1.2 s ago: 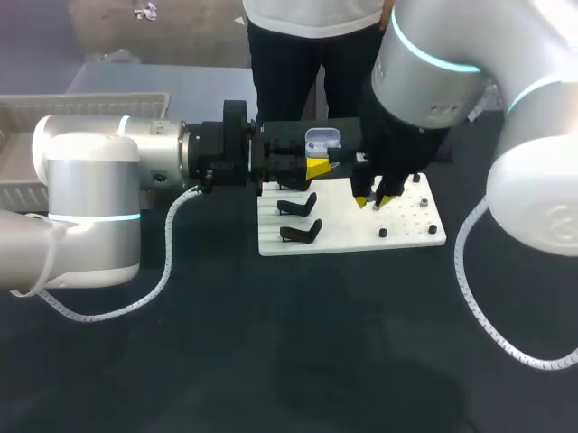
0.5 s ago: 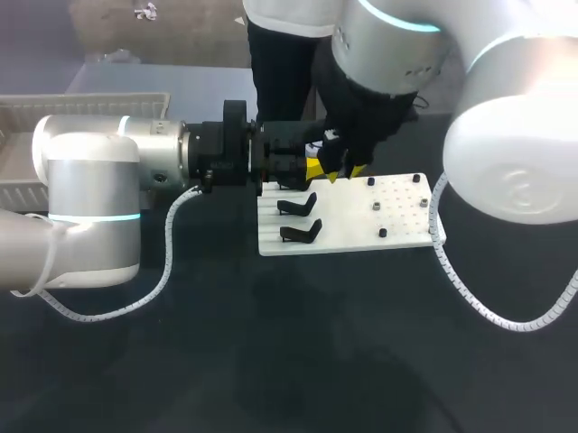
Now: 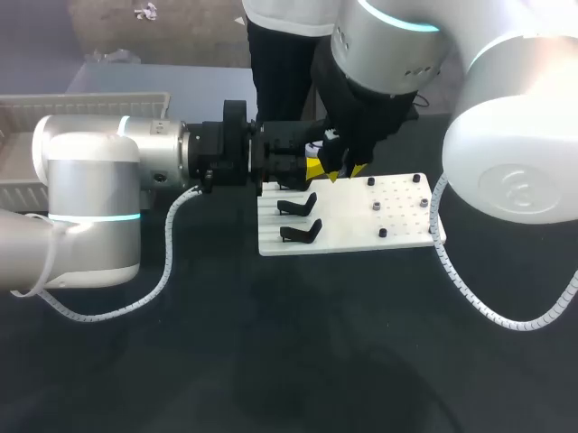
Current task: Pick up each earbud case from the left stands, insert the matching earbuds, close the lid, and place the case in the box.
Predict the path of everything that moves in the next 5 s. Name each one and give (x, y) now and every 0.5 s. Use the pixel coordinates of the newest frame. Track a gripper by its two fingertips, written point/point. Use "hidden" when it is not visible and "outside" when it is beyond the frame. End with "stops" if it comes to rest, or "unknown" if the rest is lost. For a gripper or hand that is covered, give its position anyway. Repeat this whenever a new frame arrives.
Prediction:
purple earbud: (341, 174) (332, 150) (325, 132) (323, 136) (320, 137) (319, 140) (319, 143) (318, 144) stops
robot's right gripper: (336, 175)/(347, 172) (327, 141)/(338, 137) (319, 132)/(329, 128) (317, 136)/(327, 133) (313, 137)/(323, 134) (314, 141)/(324, 137) (312, 142)/(323, 138) (313, 143)/(323, 140) stops

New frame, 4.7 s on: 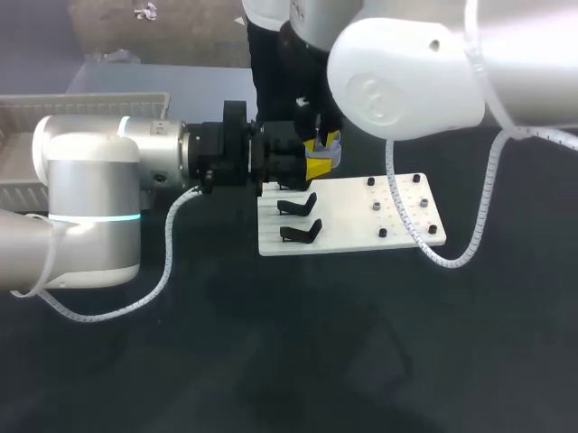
purple earbud case: (323, 149) (323, 150) (324, 150) (324, 149) (323, 149) (323, 149) (323, 150) (308, 138) (243, 130) (165, 123) (102, 121)
robot's left gripper: (329, 152)/(330, 162) (329, 152)/(330, 162) (330, 151)/(331, 162) (329, 151)/(330, 162) (329, 151)/(330, 162) (329, 151)/(330, 162) (329, 151)/(330, 162) (323, 146)/(325, 157) (234, 90)/(237, 102) (133, 92)/(139, 104) (99, 123)/(106, 133)
robot's right gripper: (313, 147)/(323, 143) (312, 147)/(323, 143) (309, 149)/(326, 143) (305, 140)/(323, 134) (313, 112)/(332, 107) (323, 124)/(340, 121) (325, 133)/(344, 129) (324, 113)/(358, 110) (331, 139)/(394, 138) (319, 161)/(383, 161) (313, 173)/(376, 173)

